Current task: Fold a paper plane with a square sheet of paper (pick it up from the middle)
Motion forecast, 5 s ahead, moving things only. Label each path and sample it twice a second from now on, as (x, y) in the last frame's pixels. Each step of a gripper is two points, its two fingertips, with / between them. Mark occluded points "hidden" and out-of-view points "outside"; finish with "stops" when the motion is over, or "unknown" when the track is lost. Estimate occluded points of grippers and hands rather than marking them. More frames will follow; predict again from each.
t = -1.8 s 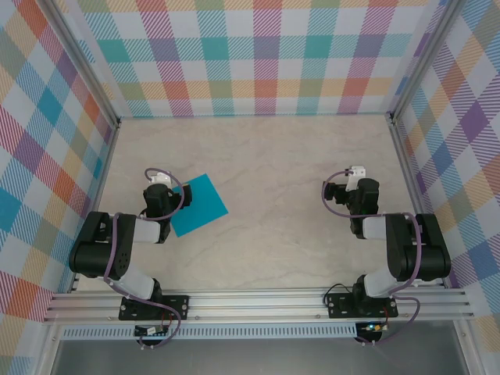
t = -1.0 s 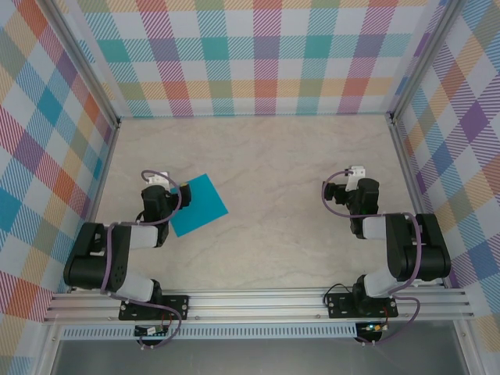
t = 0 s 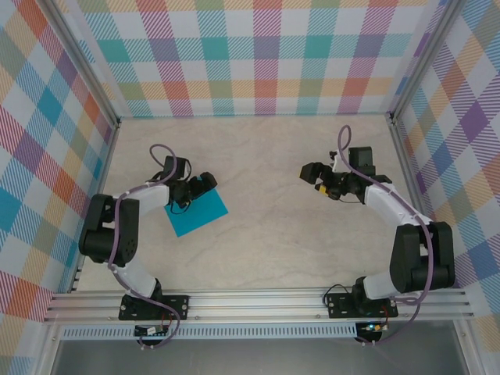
teal square paper sheet: (193, 205) (219, 205) (223, 207) (226, 208) (228, 209) (245, 215) (248, 216) (255, 218) stops
robot's left gripper: (194, 197)/(214, 185) (223, 198)/(244, 190) (206, 192)/(230, 182) (171, 221)/(195, 208) (170, 231)/(195, 217) (176, 230)/(199, 218) (174, 222)/(196, 211) (179, 222)/(201, 213) (182, 228)/(205, 217) (185, 226)/(206, 215) (186, 224)/(208, 214)
robot's right gripper: (300, 175)/(315, 186) (298, 188)/(314, 199) (260, 211)/(274, 217) (225, 210)/(239, 215) (231, 217)/(244, 219) (251, 224)/(267, 222) (239, 201)/(254, 202) (253, 208)/(269, 211) (247, 200)/(270, 204) (247, 230)/(267, 233) (251, 215)/(278, 214)

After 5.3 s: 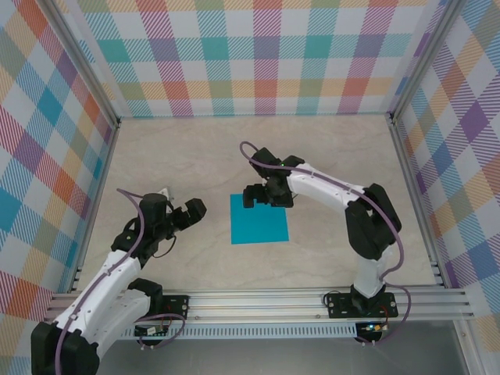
robot's left gripper: (181, 217)/(202, 206) (182, 218)/(204, 208) (184, 219)/(207, 211) stops
robot's right gripper: (250, 205)/(277, 205) (245, 214)/(272, 213) (245, 216)/(271, 214) (247, 216)/(270, 214) (246, 215)/(270, 212) (246, 216)/(272, 214) (249, 216)/(271, 214) (245, 217)/(271, 213) (245, 218)/(271, 215) (247, 218)/(269, 215) (252, 217)/(263, 216)

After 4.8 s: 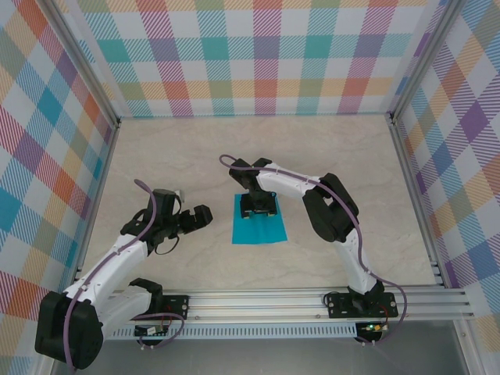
teal square paper sheet: (258, 219) (255, 216) (244, 208) (241, 206) (248, 212) (255, 217) stops
robot's left gripper: (186, 224)/(208, 215) (185, 224)/(207, 215) (182, 225)/(205, 216) (186, 223)/(208, 213) (193, 221)/(213, 210) (211, 221)/(226, 213) (243, 217)/(250, 214) (250, 217)/(256, 216) (246, 217)/(252, 216) (237, 209)/(244, 208) (235, 210)/(243, 208)
robot's right gripper: (249, 217)/(267, 215) (250, 212)/(257, 212) (230, 196)/(236, 198) (251, 207)/(256, 211) (255, 210)/(264, 216) (259, 213)/(270, 218) (263, 214)/(274, 218) (263, 214)/(275, 221) (264, 217)/(273, 222) stops

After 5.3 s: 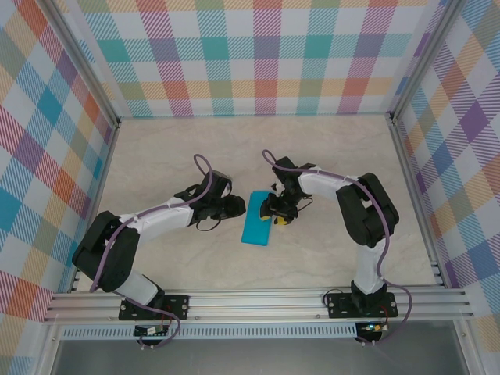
robot's left gripper: (235, 210)/(243, 208) (236, 210)/(244, 209) (238, 211)/(244, 210) (248, 212)/(248, 212) (253, 212)/(253, 212) stops
robot's right gripper: (263, 220)/(274, 223) (262, 220)/(275, 223) (263, 221)/(275, 224) (263, 221)/(275, 224) (263, 221)/(275, 224) (262, 220)/(275, 224) (266, 209)/(268, 210) (262, 218)/(263, 219) (266, 225)/(268, 226) (264, 222)/(265, 222) (265, 233)/(266, 233)

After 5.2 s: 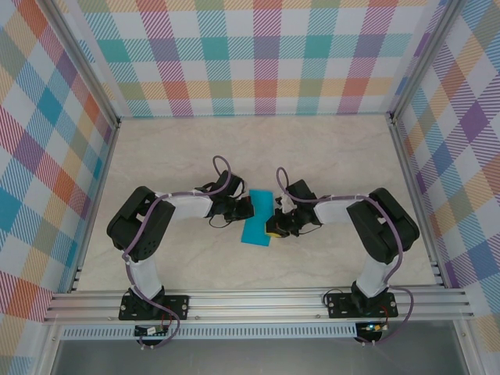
robot's right gripper: (265, 232)/(266, 233) (264, 240)/(265, 240) (264, 239)/(265, 240) (264, 244)/(265, 244) (265, 205)/(265, 205) (266, 215)/(266, 215) (265, 209)/(265, 209) (267, 205)/(267, 205) (268, 197)/(269, 197) stops

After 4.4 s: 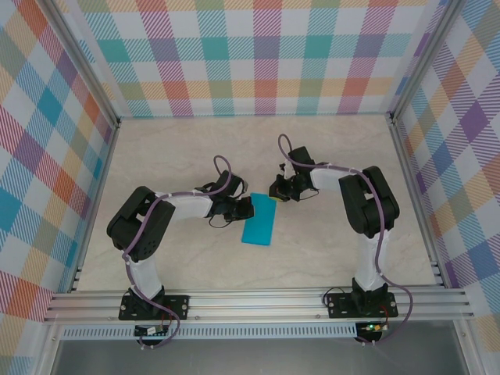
robot's right gripper: (270, 196)/(270, 196) (271, 195)/(271, 195) (273, 193)/(274, 193) (275, 195)/(275, 196) (271, 204)/(272, 205) (273, 216)/(274, 216) (266, 226)/(267, 227) (266, 227)/(268, 228) (264, 243)/(267, 244) (261, 242)/(264, 242) (265, 211)/(268, 212)

